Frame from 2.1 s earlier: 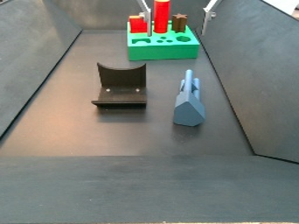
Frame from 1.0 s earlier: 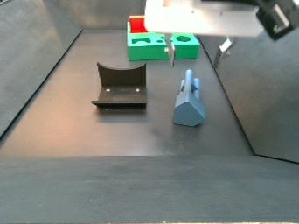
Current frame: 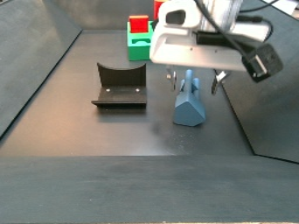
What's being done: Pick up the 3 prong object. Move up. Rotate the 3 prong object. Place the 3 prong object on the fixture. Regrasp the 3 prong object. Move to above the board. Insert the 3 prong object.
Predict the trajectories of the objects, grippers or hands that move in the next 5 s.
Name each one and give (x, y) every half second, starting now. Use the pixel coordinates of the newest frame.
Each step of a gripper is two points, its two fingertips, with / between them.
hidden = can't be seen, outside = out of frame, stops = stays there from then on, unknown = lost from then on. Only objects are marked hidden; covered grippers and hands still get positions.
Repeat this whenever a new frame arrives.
blue three-prong object: (189, 101) (189, 101) (194, 102) (195, 102) (195, 97) (197, 85) (194, 74) (190, 70) (187, 68) (188, 66) (190, 64)
gripper: (175, 89)/(209, 92) (175, 101)/(208, 104) (184, 103)/(199, 104) (183, 103)/(198, 104) (183, 100)/(198, 102) (187, 85)/(203, 87) (182, 74)/(199, 76) (182, 73)/(199, 78) (184, 72)/(198, 79) (186, 71)/(196, 80) (188, 71)/(193, 80)

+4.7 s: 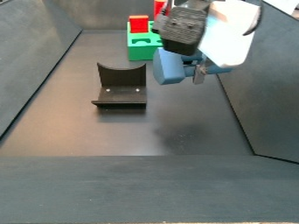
blue three-prong object: (189, 65) (191, 64) (192, 65) (193, 66) (194, 67) (194, 72) (195, 77) (194, 84) (188, 95) (186, 97) (186, 97)
gripper: (187, 71)/(195, 80) (189, 71)/(192, 80) (192, 72)/(189, 80) (195, 72)/(186, 79) (197, 74)/(184, 77) (198, 75)/(182, 76) (199, 78)/(182, 77) (196, 95)/(180, 95) (199, 104)/(172, 104) (204, 93)/(169, 92) (209, 73)/(171, 72)

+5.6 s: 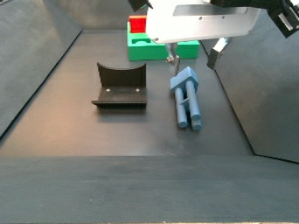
gripper: (208, 68)/(175, 74) (203, 65)/(180, 77) (197, 63)/(186, 80) (191, 62)/(193, 82) (185, 62)/(200, 82) (179, 63)/(206, 80) (175, 64)/(210, 78) (173, 67)/(212, 75) (172, 69)/(211, 72) (172, 81)/(209, 84) (171, 97)/(205, 99)

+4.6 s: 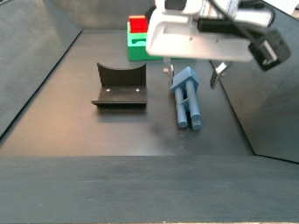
blue three-prong object: (186, 97) (186, 97) (188, 97) (191, 82) (194, 67) (199, 44) (196, 20) (179, 7) (163, 5) (146, 3) (129, 10)
gripper: (172, 85)/(208, 87) (170, 100)/(204, 102) (178, 105)/(193, 106) (180, 93)/(195, 94) (181, 78)/(198, 79) (184, 56)/(203, 58) (185, 32)/(205, 34) (166, 22)/(184, 23) (150, 16)/(167, 17) (137, 15)/(154, 16) (120, 22)/(138, 24)

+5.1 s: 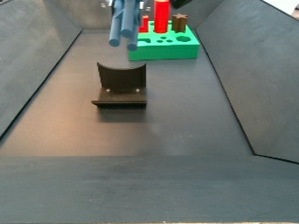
blue three-prong object: (125, 12) (120, 12) (121, 24) (122, 54) (121, 66) stops
gripper: (117, 22)/(135, 23) (111, 20)/(129, 21) (112, 29)/(130, 29) (113, 61)/(129, 60) (114, 74)/(128, 74) (105, 74)/(137, 73) (101, 55)/(136, 54) (97, 30)/(134, 29) outside stops

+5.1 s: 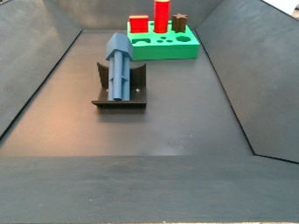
blue three-prong object: (119, 65) (119, 65) (119, 65) (119, 65) (119, 65) (119, 65) (120, 64) (123, 48) (123, 16) (122, 0) (122, 0)
gripper: outside outside outside outside (99, 5)/(138, 2) (103, 36)/(139, 34) (106, 58)/(138, 56) (117, 40)/(132, 40) (117, 7)/(132, 9) outside outside

